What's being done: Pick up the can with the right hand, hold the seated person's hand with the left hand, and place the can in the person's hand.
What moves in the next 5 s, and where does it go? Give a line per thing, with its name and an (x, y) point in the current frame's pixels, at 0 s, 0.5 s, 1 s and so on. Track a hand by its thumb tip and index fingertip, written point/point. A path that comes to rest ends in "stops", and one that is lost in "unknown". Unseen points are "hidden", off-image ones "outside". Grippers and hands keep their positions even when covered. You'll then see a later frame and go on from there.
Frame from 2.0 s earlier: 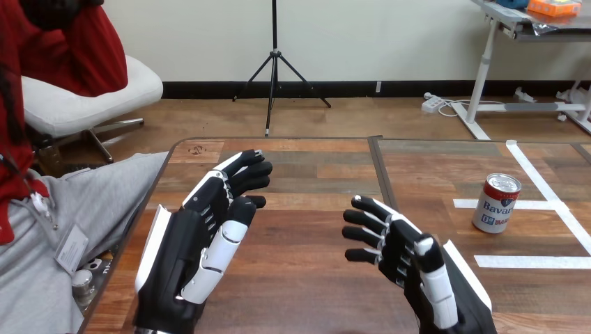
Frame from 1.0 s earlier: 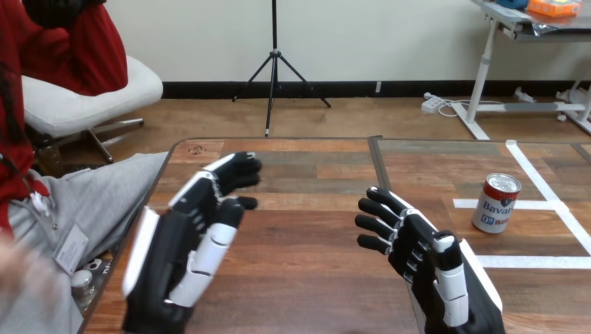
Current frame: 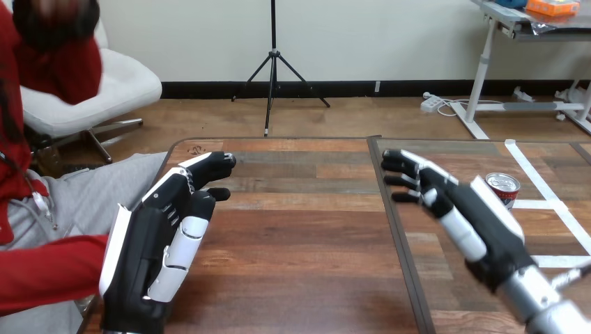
left robot hand: (206, 195)/(232, 156) (206, 195)/(236, 161) (207, 196)/(239, 165) (208, 198)/(241, 171) (209, 200)/(242, 175) (208, 201)/(243, 177) (209, 201)/(244, 176) (211, 200)/(245, 174) stops
right robot hand: (425, 191)/(384, 153) (419, 168)/(396, 140) (420, 144)/(413, 130) (430, 136)/(429, 128) (437, 129)/(445, 123) (453, 114)/(467, 110) (472, 90)/(488, 88) (487, 63)/(504, 62) (489, 67)/(514, 63) (481, 94)/(520, 82) (476, 119)/(529, 94)
person's right hand with ring: (180, 224)/(183, 237) (248, 212)/(249, 228) (267, 218)/(267, 233) (269, 224)/(268, 238) stops
person's left hand: (44, 13)/(63, 5) (60, 173)/(77, 178) (92, 233)/(108, 240) outside outside outside outside outside outside outside outside

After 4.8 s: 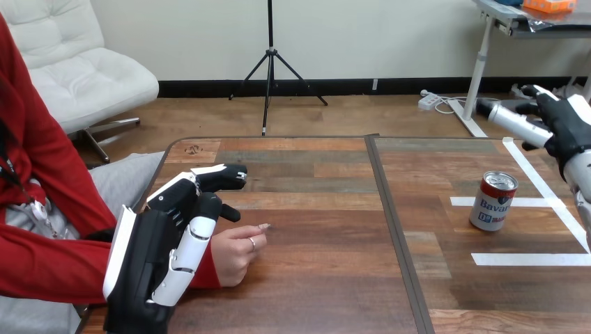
red and white Bavaria can: (495, 202) (495, 202) (495, 202) (495, 202) (495, 202) (495, 202) (492, 202) (489, 201) (486, 201) (482, 202) (478, 204)
left robot hand: (211, 196)/(246, 171) (213, 197)/(248, 173) (214, 197)/(249, 174) (216, 198)/(251, 176) (216, 198)/(251, 178) (216, 198)/(250, 181) (215, 199)/(247, 188) (213, 199)/(245, 195) (214, 200)/(245, 200) (215, 202)/(245, 204) (215, 204)/(244, 206)
right robot hand: (478, 104)/(523, 90) (472, 140)/(537, 102) (475, 157)/(542, 123) (476, 173)/(542, 141) (470, 183)/(535, 150) (464, 195)/(525, 163) (458, 202)/(514, 168) (451, 209)/(504, 173) (451, 213)/(501, 174) (451, 216)/(494, 175) (451, 214)/(487, 176)

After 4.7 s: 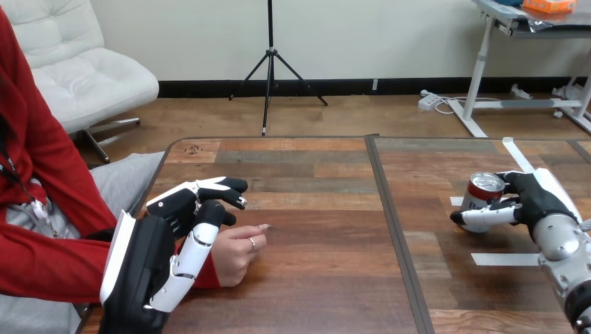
red and white Bavaria can: (480, 202) (477, 205) (474, 207) (471, 210) (467, 211) (464, 212) (461, 214) (460, 214) (457, 215) stops
left robot hand: (215, 204)/(245, 206) (215, 204)/(244, 206) (214, 204)/(243, 206) (213, 204)/(243, 207) (212, 204)/(242, 207) (211, 204)/(241, 208) (210, 204)/(240, 208) (210, 203)/(240, 208) (210, 204)/(240, 208) (213, 204)/(236, 205) (225, 216)/(229, 190)
right robot hand: (451, 217)/(490, 175) (451, 212)/(484, 177) (452, 207)/(478, 179) (452, 203)/(473, 180) (447, 203)/(470, 181) (443, 203)/(467, 182) (440, 204)/(465, 183) (439, 204)/(464, 183) (436, 205)/(461, 183) (433, 206)/(457, 183) (434, 203)/(457, 179)

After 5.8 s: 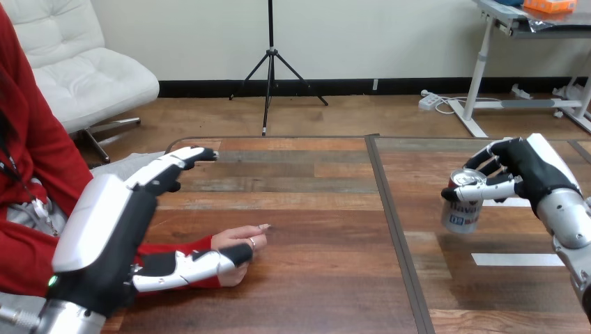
red and white Bavaria can: (464, 200) (458, 191) (452, 182) (446, 175) (441, 166) (436, 159) (433, 157) (434, 164) (434, 169) (433, 166) (433, 164)
left robot hand: (251, 250)/(218, 154) (252, 262)/(230, 154) (250, 264)/(238, 155) (250, 270)/(240, 167) (242, 274)/(232, 179) (233, 278)/(222, 191) (228, 284)/(216, 204) (226, 294)/(217, 216) (229, 300)/(219, 223) (227, 300)/(223, 223) (224, 299)/(226, 222)
right robot hand: (441, 193)/(464, 168) (437, 185)/(458, 157) (431, 177)/(452, 148) (426, 169)/(445, 139) (421, 162)/(439, 131) (416, 157)/(433, 125) (413, 156)/(430, 124) (414, 163)/(430, 129) (415, 167)/(430, 135) (414, 165)/(430, 132) (413, 163)/(430, 129)
person's right hand with ring: (268, 226)/(266, 239) (269, 226)/(266, 239) (270, 226)/(267, 239) (269, 226)/(267, 239) (270, 227)/(267, 241) (270, 229)/(267, 243) (269, 232)/(267, 246) (267, 233)/(264, 247) (262, 233)/(260, 248) (266, 241)/(263, 254) (270, 248)/(265, 260)

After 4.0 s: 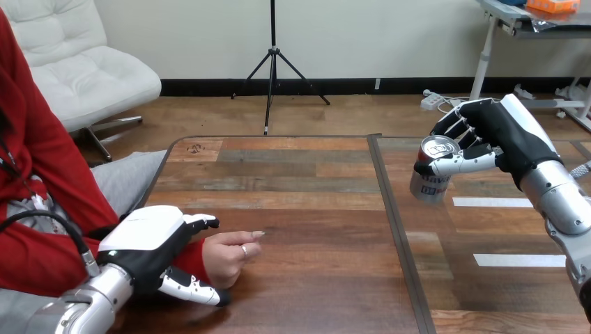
left robot hand: (229, 300)/(219, 223) (227, 300)/(223, 223) (224, 299)/(226, 222) (222, 299)/(230, 221) (217, 294)/(225, 222) (212, 290)/(219, 223) (208, 286)/(215, 224) (207, 285)/(213, 225) (206, 284)/(212, 226) (205, 283)/(207, 229) (203, 281)/(201, 231)
person's right hand with ring: (262, 233)/(260, 248) (266, 241)/(263, 254) (270, 248)/(265, 260) (274, 255)/(267, 267) (278, 257)/(270, 268) (282, 260)/(273, 269) stops

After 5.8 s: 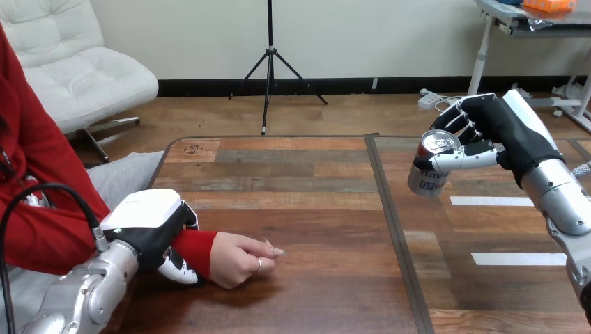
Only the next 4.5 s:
red and white Bavaria can: (433, 163) (430, 164) (423, 167) (410, 174) (396, 180) (384, 184) (371, 188) (358, 193) (344, 198) (333, 203)
left robot hand: (200, 280)/(195, 232) (199, 285)/(193, 234) (196, 285)/(189, 233) (192, 281)/(184, 229) (189, 275)/(179, 223) (188, 269)/(176, 217) (190, 266)/(177, 212) (193, 265)/(180, 212) (196, 266)/(183, 213) (199, 267)/(185, 213)
right robot hand: (414, 162)/(430, 129) (411, 162)/(427, 130) (404, 165)/(420, 133) (391, 171)/(406, 140) (378, 178)/(393, 147) (366, 182)/(381, 151) (353, 186)/(367, 154) (339, 191)/(353, 159) (326, 197)/(340, 165) (316, 201)/(329, 169)
person's right hand with ring: (282, 252)/(274, 264) (280, 249)/(274, 262) (278, 244)/(274, 257) (273, 238)/(274, 248) (268, 227)/(277, 242) (264, 216)/(283, 239) (263, 211)/(287, 237) (264, 209)/(290, 238) stops

